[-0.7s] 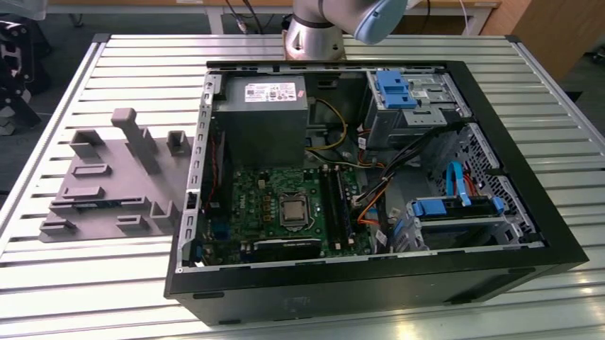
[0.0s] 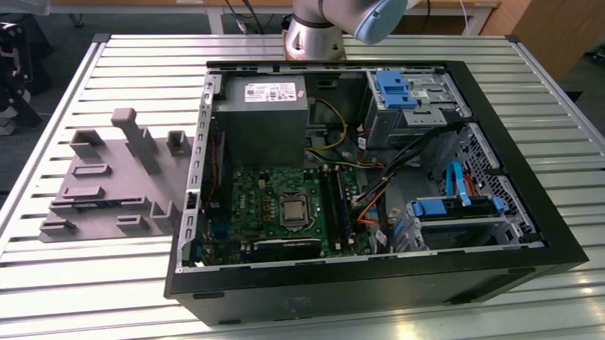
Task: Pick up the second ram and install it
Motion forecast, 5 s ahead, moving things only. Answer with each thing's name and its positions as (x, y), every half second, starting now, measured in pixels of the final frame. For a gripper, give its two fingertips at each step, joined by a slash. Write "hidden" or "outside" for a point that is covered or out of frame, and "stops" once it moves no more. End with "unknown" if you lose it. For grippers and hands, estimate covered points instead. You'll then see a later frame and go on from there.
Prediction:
black robot gripper: (39, 124)/(27, 101) (39, 123)/(21, 106) (40, 122)/(16, 113) (40, 121)/(14, 127) (42, 119)/(20, 136) (46, 115)/(30, 141) (50, 119)/(34, 145) (56, 124)/(41, 150) (58, 127)/(43, 154) stops

